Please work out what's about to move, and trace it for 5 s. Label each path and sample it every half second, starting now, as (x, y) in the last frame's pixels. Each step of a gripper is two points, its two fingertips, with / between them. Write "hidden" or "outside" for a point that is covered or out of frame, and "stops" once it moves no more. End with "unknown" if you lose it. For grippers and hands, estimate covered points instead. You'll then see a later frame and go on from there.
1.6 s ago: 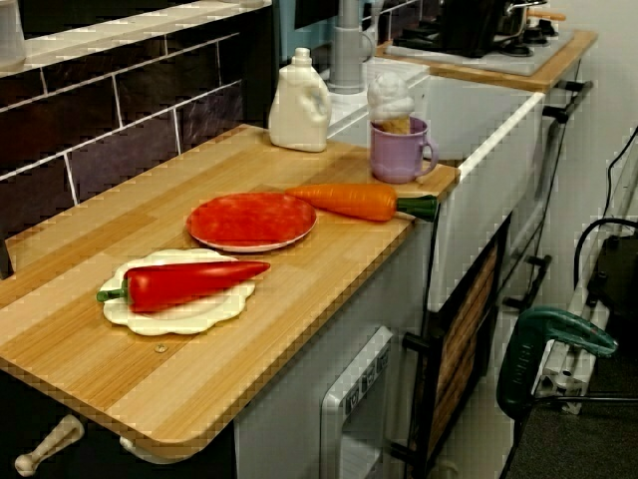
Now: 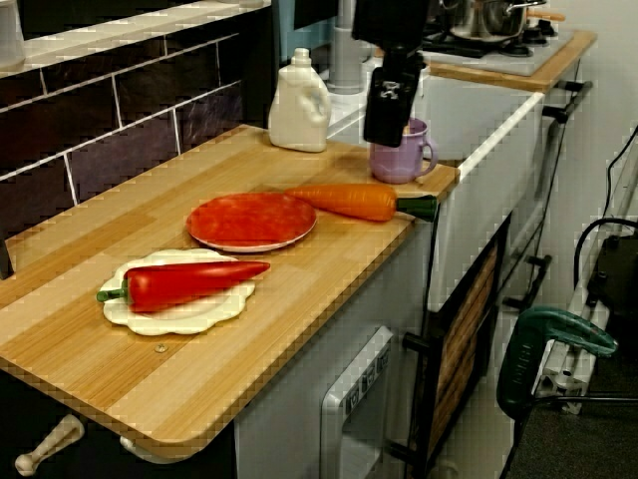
orange toy carrot: (361, 202) (361, 202) (361, 202) (361, 202) (359, 204) (357, 207) (356, 210) (344, 182) (325, 135) (295, 106) (250, 143)
red plate: (251, 222) (251, 222) (251, 222) (251, 222) (251, 222) (250, 222) (243, 224) (236, 225) stops
black robot gripper: (382, 143)/(401, 115) (381, 147)/(399, 119) (374, 159)/(392, 130) (358, 184)/(374, 151) (356, 202)/(370, 167) (356, 218)/(369, 183) (358, 231)/(367, 202) (348, 207)/(355, 184) (329, 161)/(336, 139) (299, 133)/(306, 111) (255, 168)/(261, 145)

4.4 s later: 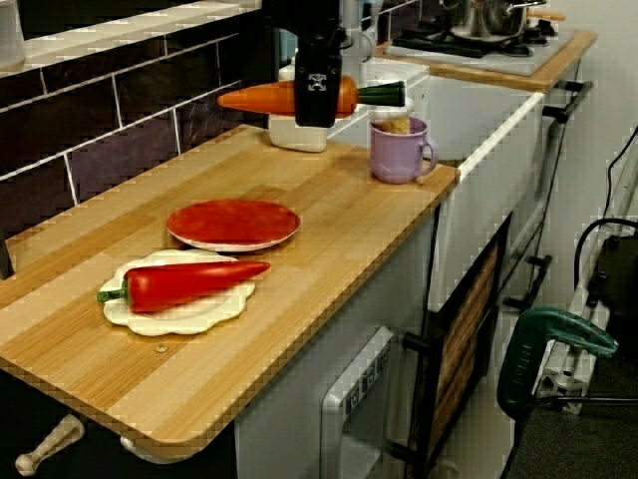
orange toy carrot: (310, 98) (250, 136) (252, 169) (254, 202) (255, 222) stops
black robot gripper: (314, 125)/(321, 103) (255, 162)/(261, 139) (254, 191)/(260, 167) (253, 220)/(259, 194) (254, 226)/(258, 197) (260, 198)/(259, 164) (259, 209)/(252, 171) (257, 230)/(244, 188) (240, 247)/(227, 205) (219, 263)/(208, 221) (198, 278)/(188, 237)

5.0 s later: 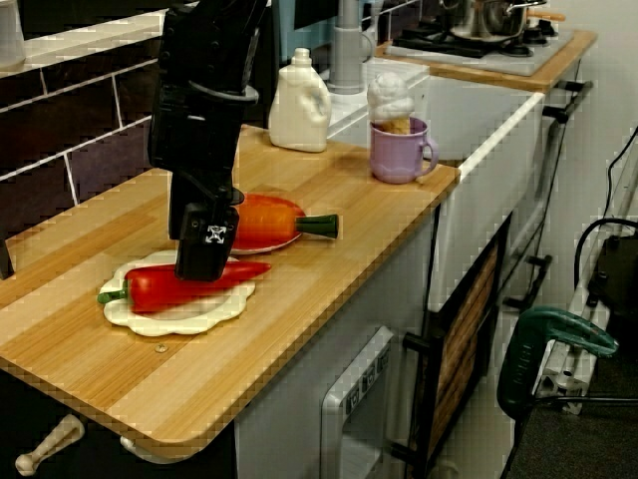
red chili pepper: (180, 284) (172, 283) (163, 282) (164, 271) (206, 220) (248, 169) (270, 144) (262, 161) (253, 177) (251, 190) (254, 202)
cream scalloped plate: (178, 291) (172, 294) (165, 296) (159, 297) stops
black robot gripper: (198, 278)/(188, 237) (193, 285)/(185, 250) (187, 291)/(181, 263) (190, 286)/(187, 264) (231, 236)/(227, 216) (271, 186)/(268, 168) (291, 162)/(289, 145) (282, 178)/(280, 161) (273, 194)/(272, 176) (270, 199)/(268, 176) (270, 195)/(268, 165)

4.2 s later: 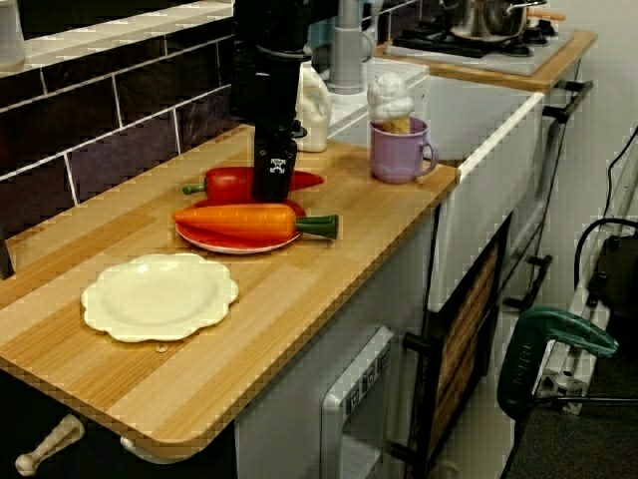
orange toy carrot: (255, 222) (253, 227) (251, 232) stops
red chili pepper: (250, 184) (252, 195) (254, 206) stops
black robot gripper: (269, 201)/(268, 183) (270, 197)/(268, 171) (271, 194)/(268, 160) (276, 172)/(267, 138) (284, 138)/(264, 109) (299, 100)/(282, 73) (313, 63)/(300, 38) (329, 45)/(331, 24) (335, 47)/(353, 31) (326, 61)/(349, 47) (317, 74)/(345, 63)

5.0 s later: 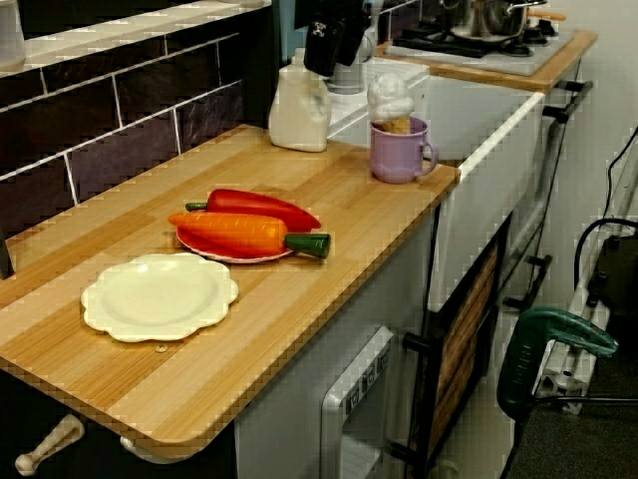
white plastic jug: (300, 106) (297, 106) (294, 107) (294, 103) (301, 80) (309, 58) (316, 35) (353, 26) (385, 25) (406, 36) (419, 36)
black robot gripper: (317, 74)/(345, 63) (310, 85)/(334, 73) (302, 96)/(322, 82) (298, 100)/(314, 85) (305, 74)/(322, 59) (312, 49)/(329, 34) (319, 23)/(337, 9) (363, 11)/(377, 3) (399, 8)/(412, 5) (421, 18)/(437, 17) (435, 19)/(451, 21)

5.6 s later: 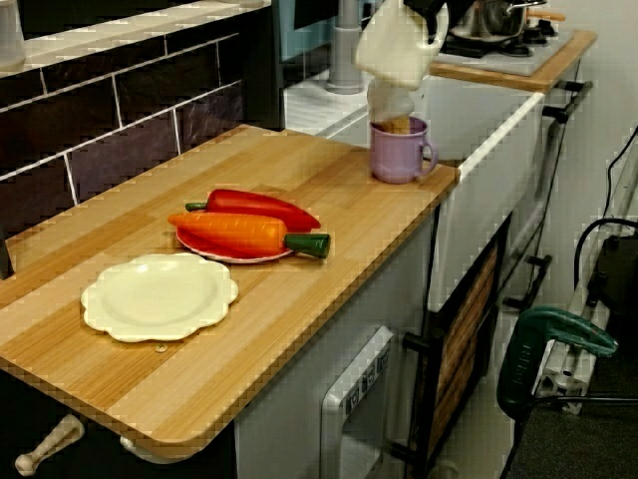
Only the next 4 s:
white plastic jug: (401, 37) (390, 46) (383, 54) (384, 61) (384, 67) (381, 70) (375, 70) (347, 42) (319, 14)
black robot gripper: (418, 15)/(436, 22) (408, 26)/(427, 34) (403, 34)/(422, 46) (404, 40)/(422, 55) (405, 46)/(423, 64) (401, 49)/(418, 66) (393, 52)/(410, 63) (362, 30)/(378, 37) (330, 9)/(347, 10)

